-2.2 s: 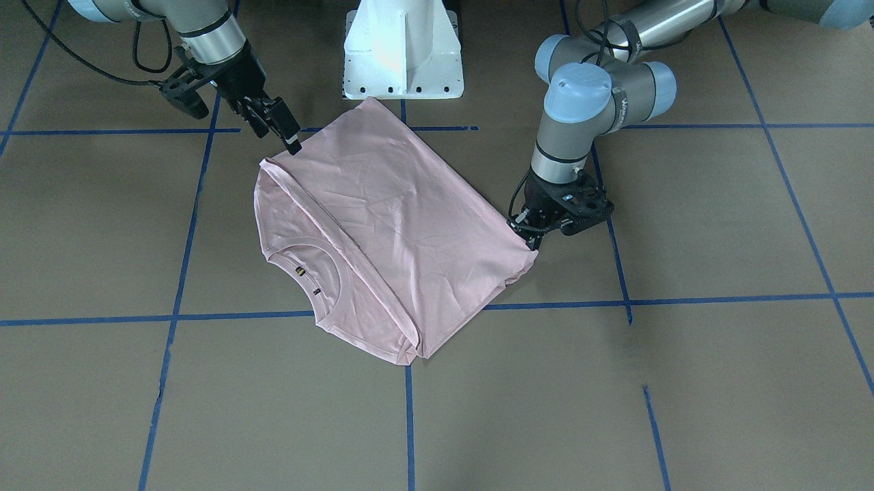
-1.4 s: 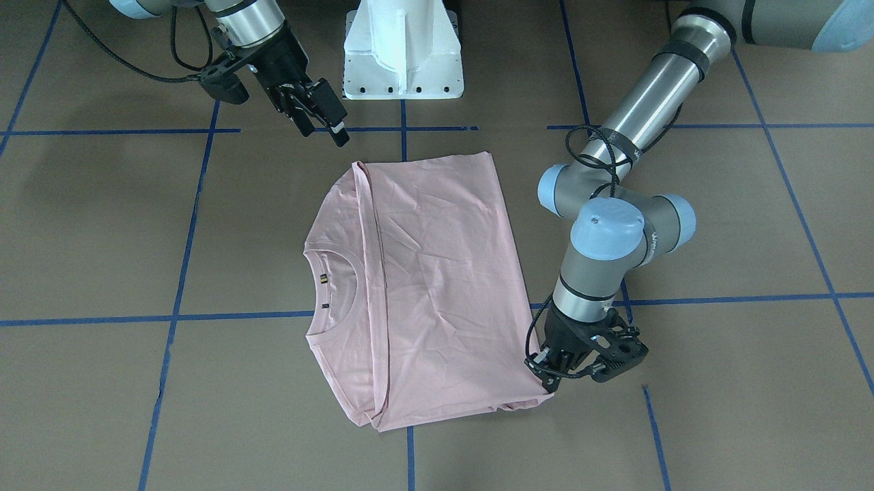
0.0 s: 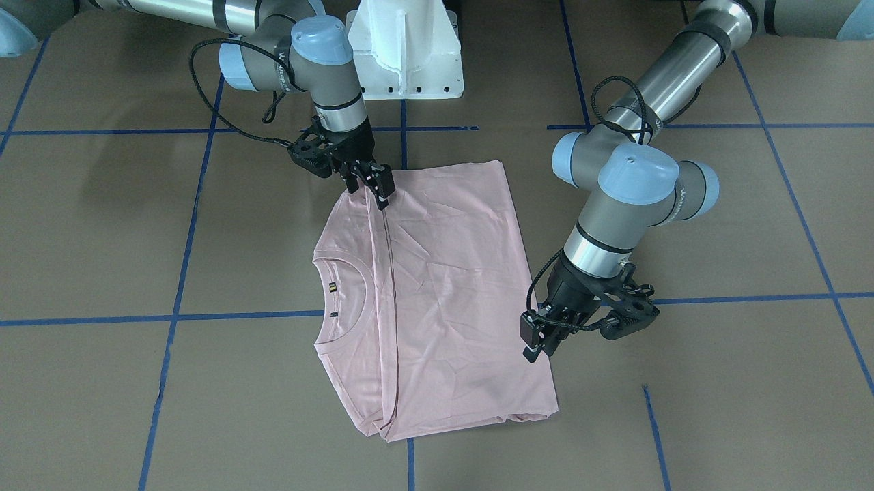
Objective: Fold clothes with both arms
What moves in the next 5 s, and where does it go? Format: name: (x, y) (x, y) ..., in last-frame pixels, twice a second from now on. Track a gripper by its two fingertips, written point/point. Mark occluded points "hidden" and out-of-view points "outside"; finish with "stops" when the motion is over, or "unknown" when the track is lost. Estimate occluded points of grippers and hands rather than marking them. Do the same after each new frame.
pink T-shirt: (433, 303) (433, 303) (433, 303) (433, 303) (433, 303) (433, 303) (433, 302) (429, 296) (426, 289) stops
robot's left gripper: (544, 355)/(527, 361) (539, 352)/(522, 357) (536, 349)/(519, 354) (544, 336)/(528, 341) (546, 330)/(530, 335) (545, 328)/(528, 332) (533, 315)/(517, 321) (501, 223)/(486, 229) (491, 162)/(477, 169) (490, 151)/(476, 159) (494, 150)/(480, 158)
robot's right gripper: (384, 208)/(357, 194) (380, 204)/(352, 188) (380, 196)/(353, 179) (378, 195)/(355, 180) (376, 194)/(357, 182) (370, 189)/(370, 188) (369, 183)/(369, 182) (363, 166)/(363, 166) stops

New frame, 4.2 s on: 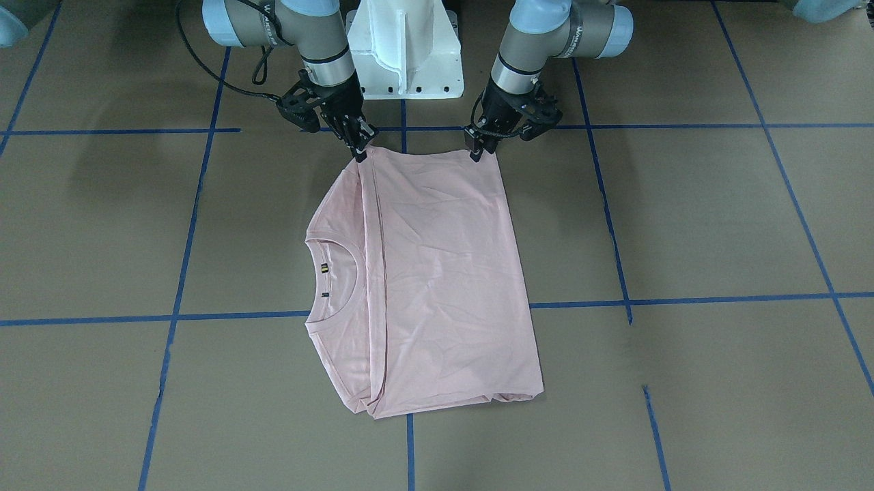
pink T-shirt: (425, 286) (425, 286) (425, 286) (425, 286) (424, 284) (411, 269) (398, 255) (395, 258) (401, 276) (406, 284) (410, 289)
robot's left gripper: (488, 155)/(474, 162) (493, 150)/(479, 158) (495, 149)/(480, 158) (493, 150)/(482, 156) (486, 152)/(486, 152) (477, 128)/(477, 128) (483, 115)/(482, 116) (507, 219)/(506, 219) (511, 265)/(511, 265) (522, 323)/(522, 323) (579, 334)/(550, 348)
robot's right gripper: (362, 161)/(361, 161) (362, 161)/(362, 161) (361, 161)/(360, 161) (359, 162)/(358, 161) (358, 161)/(358, 161) (350, 141)/(350, 141) (332, 125)/(332, 124) (334, 228)/(334, 227) (344, 293)/(343, 293) (355, 340)/(352, 337) (331, 398)/(296, 372)

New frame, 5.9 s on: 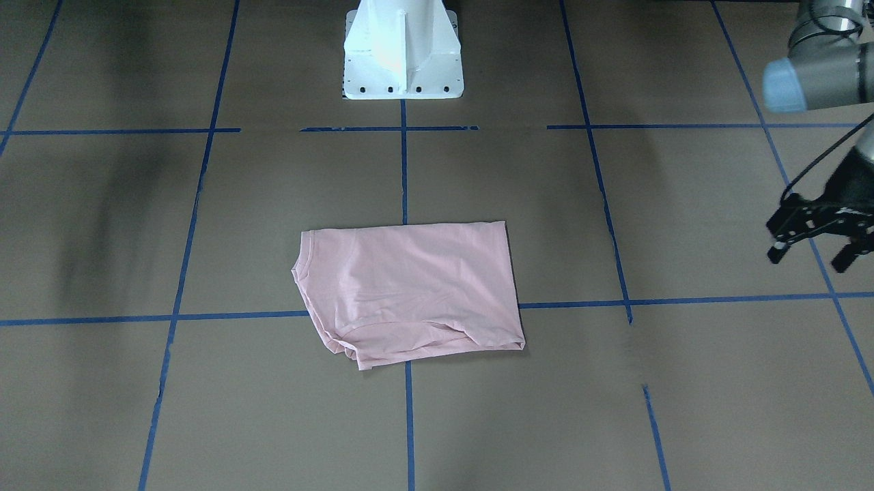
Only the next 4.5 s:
robot's left gripper: (835, 272)/(774, 263) outside outside outside outside outside outside outside outside outside

